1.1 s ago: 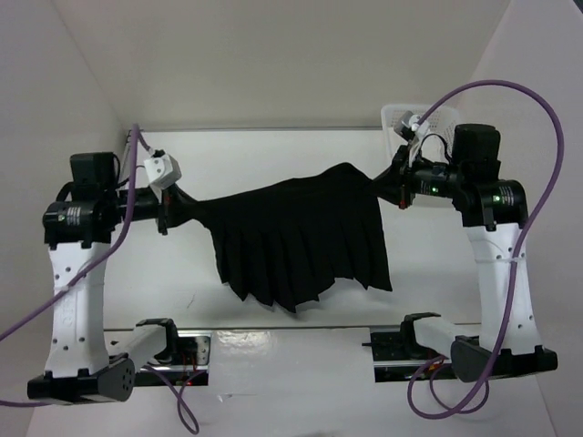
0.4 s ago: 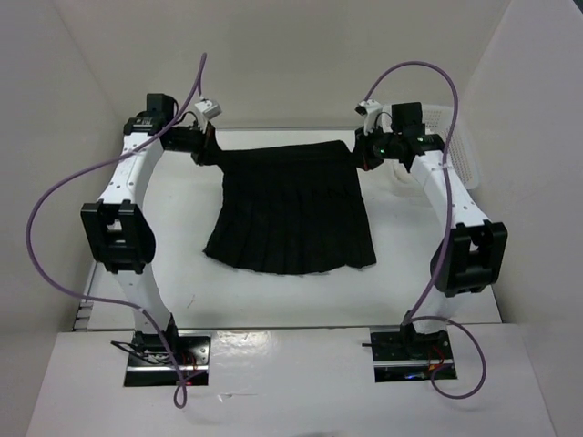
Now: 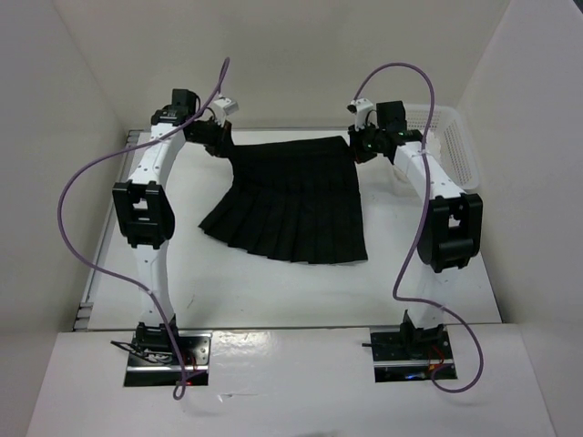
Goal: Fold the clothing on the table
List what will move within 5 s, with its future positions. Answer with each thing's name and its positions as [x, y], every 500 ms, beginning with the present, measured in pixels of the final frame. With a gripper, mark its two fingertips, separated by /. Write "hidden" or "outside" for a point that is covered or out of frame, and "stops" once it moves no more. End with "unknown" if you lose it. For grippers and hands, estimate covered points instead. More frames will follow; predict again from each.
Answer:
black pleated skirt: [293, 203] [301, 203] [303, 203] [303, 203] [303, 203] [303, 203] [303, 203] [303, 203] [303, 203] [303, 204] [297, 219]
robot's left gripper: [237, 154]/[238, 155] [218, 124]/[236, 134] [216, 134]/[239, 143] [154, 168]/[185, 174] [131, 198]/[166, 201] [125, 208]/[160, 210] stops
robot's right gripper: [350, 155]/[350, 155] [357, 138]/[380, 132] [294, 177]/[315, 158] [293, 178]/[315, 162] [286, 157]/[311, 148] [310, 162]/[335, 158] [305, 168]/[329, 167] [293, 169]/[318, 166] [285, 173]/[310, 169] [288, 179]/[312, 173] [289, 189]/[313, 181]

